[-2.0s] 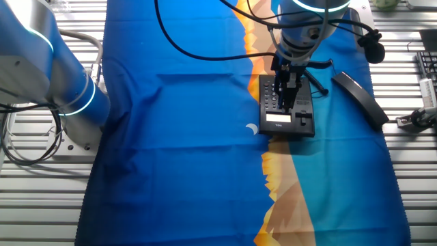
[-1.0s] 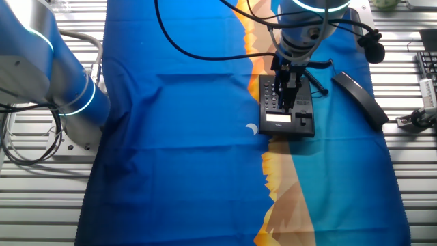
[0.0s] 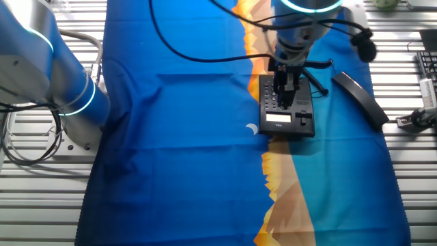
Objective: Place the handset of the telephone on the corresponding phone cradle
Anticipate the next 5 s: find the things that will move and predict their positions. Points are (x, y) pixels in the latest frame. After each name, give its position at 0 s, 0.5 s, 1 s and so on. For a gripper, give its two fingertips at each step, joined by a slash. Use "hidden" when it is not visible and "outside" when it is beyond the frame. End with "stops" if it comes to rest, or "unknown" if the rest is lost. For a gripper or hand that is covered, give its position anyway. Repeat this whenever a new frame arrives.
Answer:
gripper: (279, 73)/(282, 107) (279, 83)/(281, 102) (279, 92)/(279, 93) (280, 93)/(280, 93) (288, 94)/(288, 94) (291, 97)/(291, 97) (291, 96)/(291, 96) (292, 96)/(292, 96) (292, 96)/(292, 96) (302, 95)/(302, 95) (309, 93)/(309, 93)

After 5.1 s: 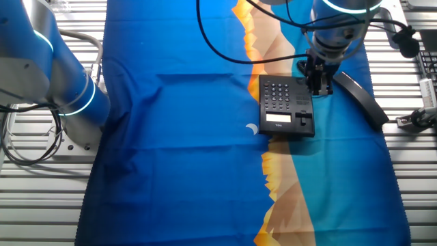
gripper: (310, 93)/(310, 93) (312, 92)/(312, 92) (320, 90)/(320, 90) (321, 91)/(321, 91) (321, 91)/(321, 91) (318, 91)/(318, 91) (320, 88)/(320, 88) stops

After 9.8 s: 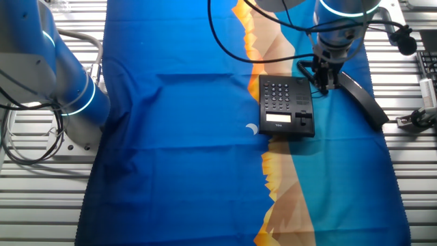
gripper: (319, 86)/(319, 86) (326, 86)/(326, 86) (333, 86)/(333, 86) (346, 89)/(346, 89) (359, 90)/(359, 90) (365, 90)/(365, 90) (369, 89)/(369, 89) (372, 89)/(372, 89) (373, 87)/(373, 87) stops

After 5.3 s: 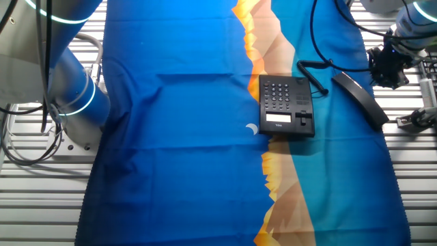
gripper: (373, 85)/(373, 85) (372, 84)/(372, 84) (372, 84)/(372, 84) (370, 85)/(370, 85) (368, 86)/(368, 86) (368, 87)/(368, 87) (367, 87)/(367, 87) (366, 87)/(366, 87) stops

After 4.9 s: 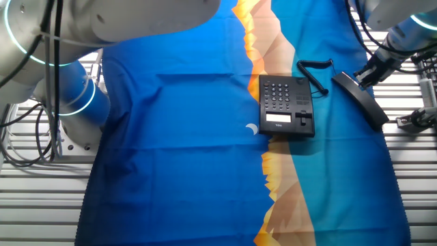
gripper: (362, 88)/(362, 88) (362, 87)/(362, 87) (359, 88)/(365, 86) (354, 90)/(370, 82) (351, 92)/(374, 80) (349, 92)/(373, 82) (348, 93)/(370, 82) (346, 94)/(368, 83) (345, 95)/(367, 85) (347, 96)/(364, 88) (347, 97)/(364, 89)

